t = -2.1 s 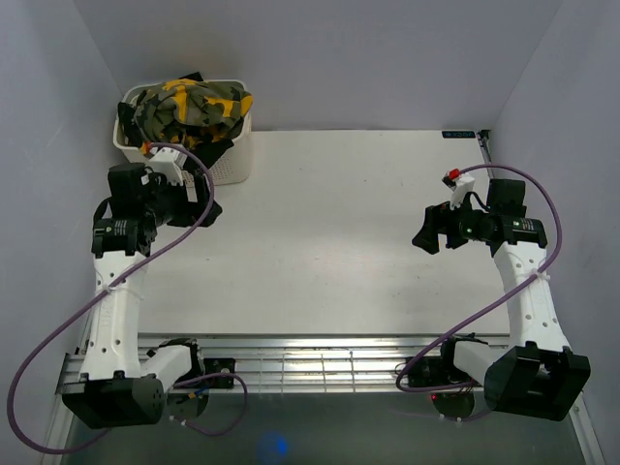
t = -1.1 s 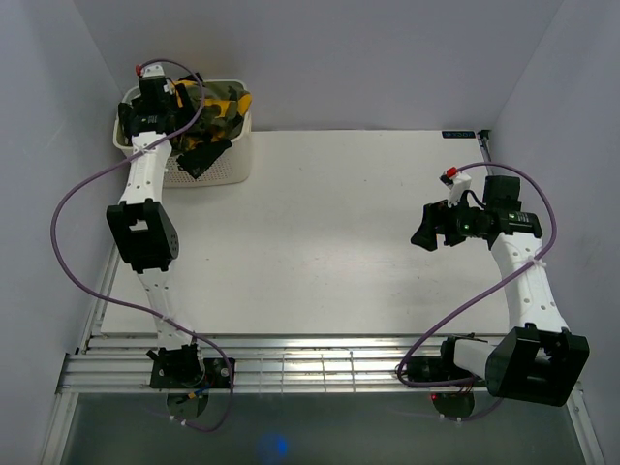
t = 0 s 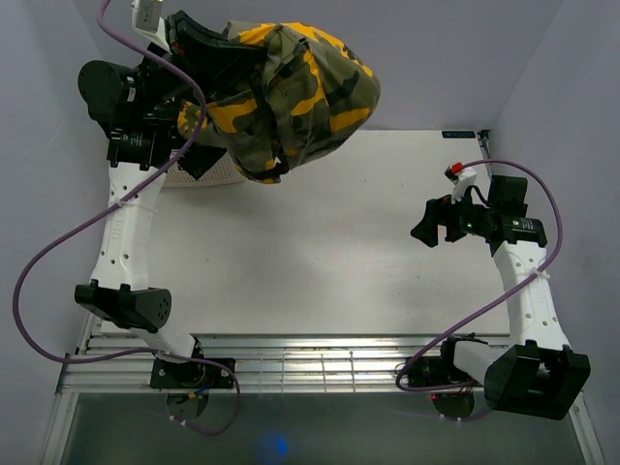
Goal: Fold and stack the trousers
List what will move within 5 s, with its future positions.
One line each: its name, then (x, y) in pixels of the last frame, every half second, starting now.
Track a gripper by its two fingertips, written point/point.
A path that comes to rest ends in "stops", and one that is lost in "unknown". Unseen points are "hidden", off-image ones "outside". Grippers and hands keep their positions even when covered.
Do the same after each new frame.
orange camouflage trousers: (284, 99) (301, 191) (319, 233) (325, 241) (326, 242) (339, 241) (376, 243) (378, 246) (358, 257) (338, 268) (339, 268)
robot's left gripper: (263, 46)/(263, 46) (330, 173)/(330, 173) (337, 166)/(352, 181) (261, 212)/(282, 215) (247, 229)/(271, 229) (252, 238)/(253, 238) (227, 234)/(229, 234) (232, 221)/(248, 231) (177, 243)/(177, 243) (174, 229)/(174, 229) (178, 221)/(178, 221)
robot's right gripper: (412, 231)/(435, 221) (415, 230)/(438, 219) (413, 223)/(435, 212) (327, 242)/(340, 217) (323, 246)/(328, 234) (398, 174)/(398, 174) (506, 249)/(506, 249) (511, 254)/(511, 254) (500, 256)/(500, 256) (480, 268)/(509, 254) (435, 196)/(455, 186)

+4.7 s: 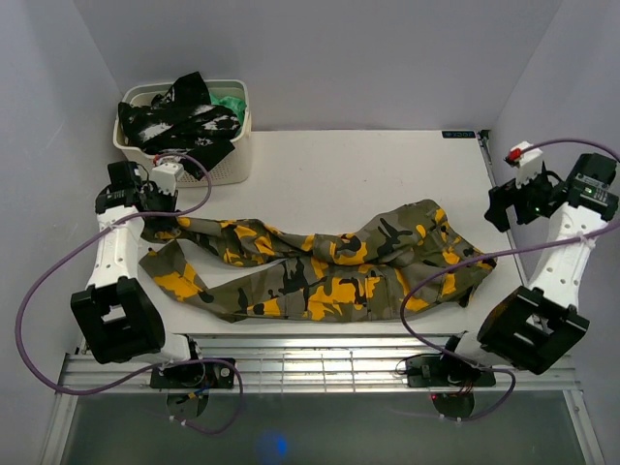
orange camouflage trousers: (339, 268) (339, 268) (341, 265) (339, 262) (344, 258) (344, 258) (344, 258) (335, 251) stops
robot's left gripper: (176, 224)/(176, 224) (179, 224)/(179, 224) (177, 225)/(177, 225) (159, 207)/(159, 207) (149, 195)/(176, 192) (146, 244)/(174, 245) (156, 258)/(159, 259) (108, 233)/(108, 233) (122, 238)/(140, 219) (116, 243)/(139, 244) (107, 239)/(124, 250)
robot's right gripper: (485, 216)/(513, 199) (421, 206)/(440, 202) (432, 203)/(432, 203) (476, 223)/(476, 223) (479, 202)/(508, 203) (466, 223)/(494, 214) (453, 282)/(473, 271) (457, 283)/(477, 271) (462, 279)/(484, 267) (459, 276)/(478, 264) (458, 277)/(476, 264)

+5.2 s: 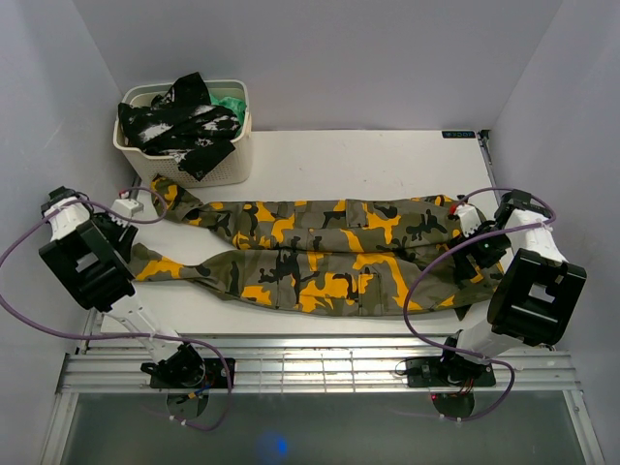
orange camouflage trousers: (336, 254) (336, 254) (336, 254) (334, 254) (311, 260) (310, 261) (311, 263) (311, 263) (311, 263) (312, 261) (314, 257)
robot's left gripper: (115, 251)/(129, 260) (120, 264)/(132, 270) (114, 263)/(131, 272) (119, 267)/(119, 267) (86, 254)/(86, 254) (95, 247)/(104, 247) (138, 236)/(157, 240) (176, 229)/(191, 235) (247, 208)/(256, 220) (249, 233)/(257, 239) (239, 233)/(242, 234)
robot's right gripper: (459, 278)/(477, 265) (460, 278)/(477, 265) (460, 278)/(477, 265) (460, 278)/(477, 265) (461, 277)/(478, 265) (469, 272)/(478, 265) (483, 284)/(492, 279) (483, 221)/(501, 216) (448, 196)/(464, 192) (453, 206)/(454, 206) (480, 175)/(482, 175)

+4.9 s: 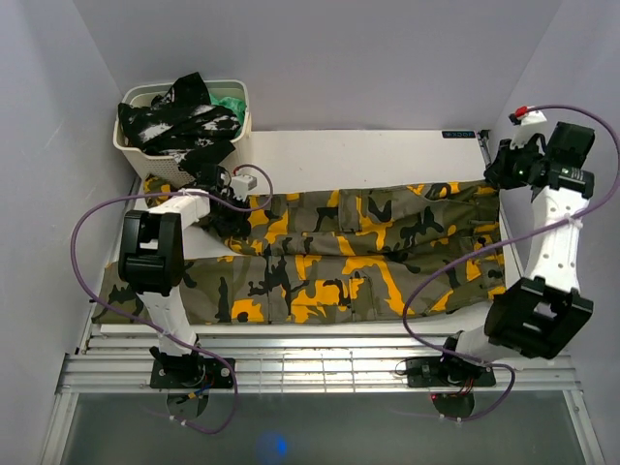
robot's left gripper: (240, 233)/(243, 234) (234, 234)/(238, 235) (166, 201)/(187, 207) (167, 216)/(186, 226) (173, 206)/(173, 206) (143, 188)/(143, 188) (156, 196)/(156, 196) (122, 194)/(138, 200) (147, 243)/(161, 252) (154, 233)/(164, 247) (154, 219)/(154, 219)
robot's right gripper: (487, 173)/(489, 172) (479, 185)/(481, 185) (465, 184)/(496, 177) (432, 233)/(456, 224) (441, 247)/(464, 240) (446, 249)/(466, 241) (451, 246)/(470, 239) (472, 246)/(492, 238) (461, 240)/(485, 231) (452, 246)/(475, 238) (452, 253)/(473, 245)

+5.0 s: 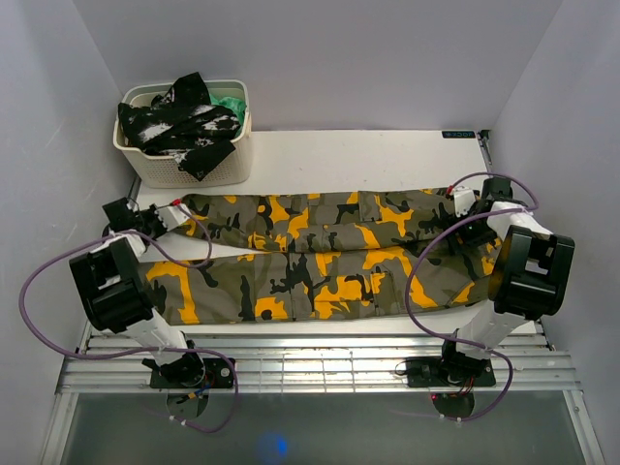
orange camouflage trousers: (315, 258) (311, 256) (311, 256) (311, 256) (313, 260) (315, 263) (315, 263) (319, 276) stops
robot's left gripper: (156, 222)/(156, 222) (140, 196)/(140, 196) (135, 201)/(135, 201) (112, 198)/(135, 200) (145, 217)/(164, 222) (145, 198)/(162, 202) (160, 209)/(172, 207) (166, 246)/(173, 244) (135, 194)/(150, 198) (142, 192)/(159, 202) (146, 199)/(159, 213)
robot's right gripper: (452, 253)/(473, 244) (455, 256)/(475, 247) (457, 255)/(476, 246) (463, 242)/(480, 232) (471, 301)/(478, 294) (481, 224)/(494, 212) (457, 219)/(466, 213) (453, 250)/(461, 243) (467, 210)/(482, 192) (457, 233)/(462, 224) (458, 233)/(458, 233)

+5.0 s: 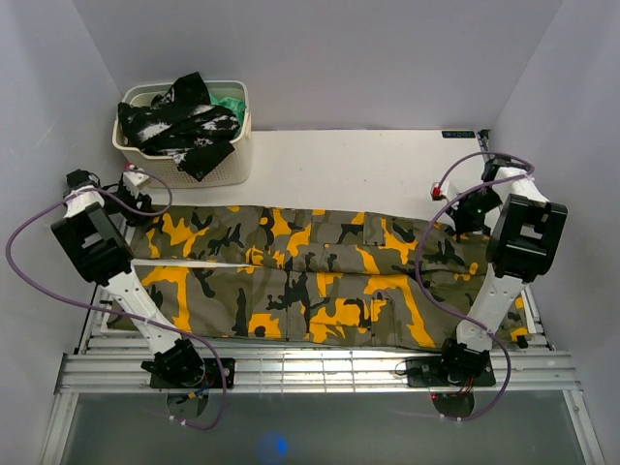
robot's left gripper: (146, 199)/(159, 213) (156, 226)/(157, 228) (149, 238)/(149, 238) (145, 227)/(145, 227) (130, 206)/(130, 206) (109, 265)/(113, 267) (126, 260)/(127, 261) (120, 250)/(134, 261) (134, 255)/(145, 267) (133, 270)/(144, 285) (138, 271)/(146, 285)
robot's right gripper: (458, 233)/(458, 233) (463, 217)/(463, 217) (462, 213)/(462, 213) (469, 204)/(469, 204) (486, 190)/(486, 190) (486, 263)/(492, 250) (437, 186)/(445, 163) (412, 204)/(416, 186) (433, 207)/(433, 207) stops

